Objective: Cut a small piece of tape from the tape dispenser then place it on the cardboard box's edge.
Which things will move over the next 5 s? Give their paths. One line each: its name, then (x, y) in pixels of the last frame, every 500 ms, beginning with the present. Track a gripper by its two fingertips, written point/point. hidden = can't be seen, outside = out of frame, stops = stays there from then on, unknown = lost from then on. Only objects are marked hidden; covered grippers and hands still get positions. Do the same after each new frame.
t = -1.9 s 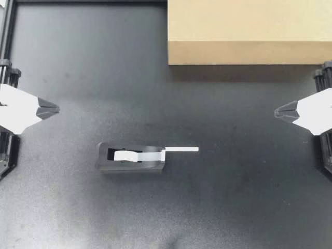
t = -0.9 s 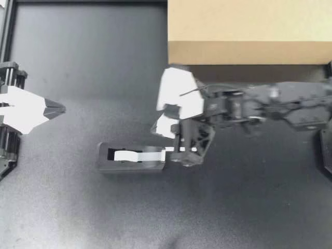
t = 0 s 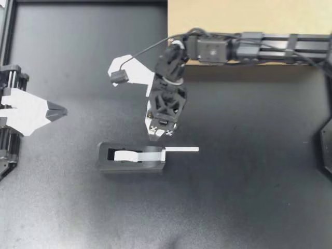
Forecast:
small piece of translucent tape: (153, 156) (153, 156) (153, 156) (153, 156) (153, 156) (160, 156) (170, 156) (175, 155) (178, 154) (175, 139) (165, 122)
robot's left gripper: (59, 111)/(59, 111) (63, 113)/(63, 113) (63, 114)/(63, 114) (63, 114)/(63, 114) (63, 114)/(63, 114) (63, 114)/(63, 114) (63, 114)/(63, 114) (63, 114)/(63, 114) (66, 115)/(66, 115) (87, 118)/(87, 118) (125, 109)/(125, 128)
robot's right gripper: (156, 138)/(158, 130) (152, 146)/(156, 134) (153, 153)/(156, 141) (155, 159)/(157, 149) (157, 153)/(157, 151) (159, 152)/(160, 150) (171, 153)/(172, 151) (176, 152)/(177, 150) (177, 150)/(178, 148) (179, 136)/(179, 135) (171, 119)/(171, 117)

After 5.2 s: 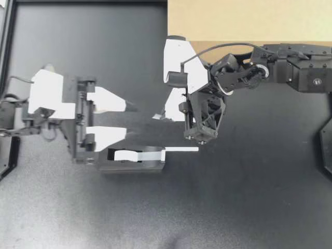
small piece of translucent tape: (160, 117) (155, 116) (155, 116) (156, 116) (156, 116) (165, 106) (171, 50) (171, 34) (170, 35) stops
robot's left gripper: (136, 105)/(136, 131) (145, 103)/(147, 128) (149, 104)/(150, 128) (150, 116)/(150, 116) (150, 115)/(150, 115) (154, 104)/(154, 104) (164, 31)/(164, 31) (164, 29)/(164, 29) (163, 30)/(163, 30) (161, 31)/(161, 31) (159, 32)/(164, 30)
robot's right gripper: (168, 114)/(168, 112) (164, 113)/(164, 111) (163, 113)/(163, 111) (162, 113)/(162, 111) (162, 119)/(163, 105) (174, 113)/(175, 92) (203, 35)/(210, 22) (189, 20)/(189, 20) (181, 31)/(181, 31) (181, 29)/(181, 29) (180, 27)/(180, 27)

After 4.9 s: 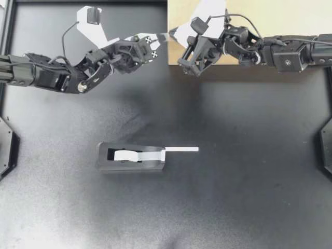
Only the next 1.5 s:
robot's left gripper: (160, 31)/(162, 31) (152, 35)/(163, 33) (156, 59)/(162, 67) (162, 102)/(164, 114)
robot's right gripper: (180, 27)/(180, 27) (180, 26)/(180, 26) (187, 55)/(187, 55) (202, 97)/(202, 97)

